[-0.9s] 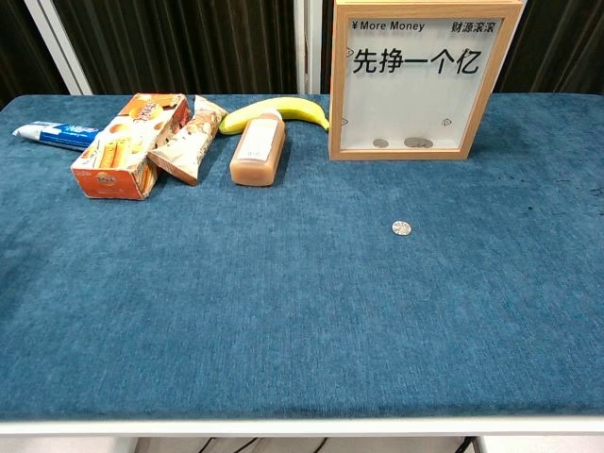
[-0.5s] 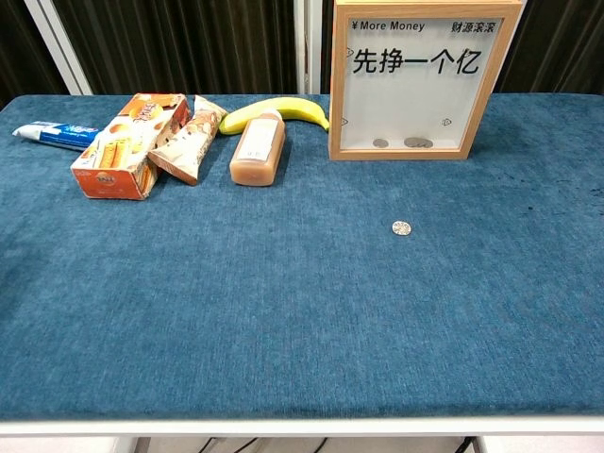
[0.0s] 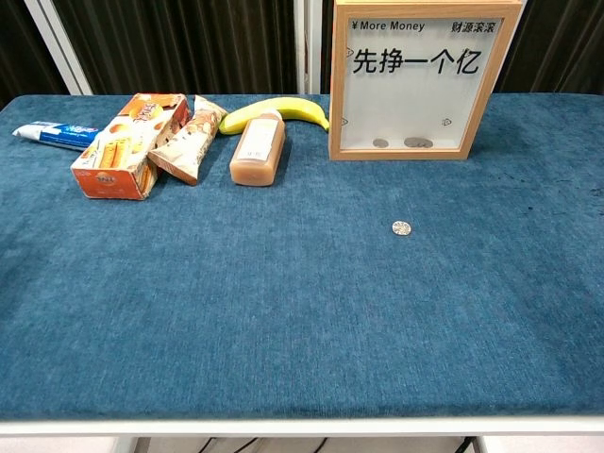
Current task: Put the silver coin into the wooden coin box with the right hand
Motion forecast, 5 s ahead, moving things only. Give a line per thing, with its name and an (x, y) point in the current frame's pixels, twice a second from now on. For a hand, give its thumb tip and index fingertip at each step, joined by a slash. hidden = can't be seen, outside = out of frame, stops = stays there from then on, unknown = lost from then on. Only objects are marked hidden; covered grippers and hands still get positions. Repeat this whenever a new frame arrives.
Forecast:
right robot hand: outside (495, 221)/(444, 165) (455, 236)/(414, 192) (424, 240)/(397, 211) (420, 241)/(397, 218) (420, 241)/(398, 221) (419, 241)/(398, 222) (417, 239)/(398, 224) (413, 233)/(406, 226) (408, 231)/(404, 225) (407, 227)/(403, 222)

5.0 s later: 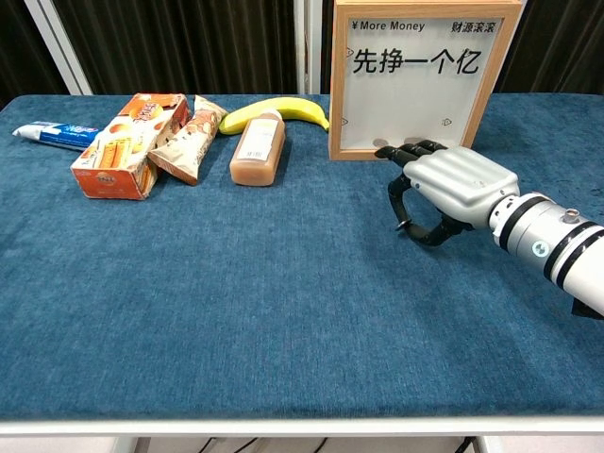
silver coin: (403, 226) (411, 201) hidden hidden hidden hidden hidden hidden hidden hidden hidden
right robot hand: (407, 227)/(403, 222) (414, 204)/(410, 196) outside outside outside outside outside outside outside outside outside

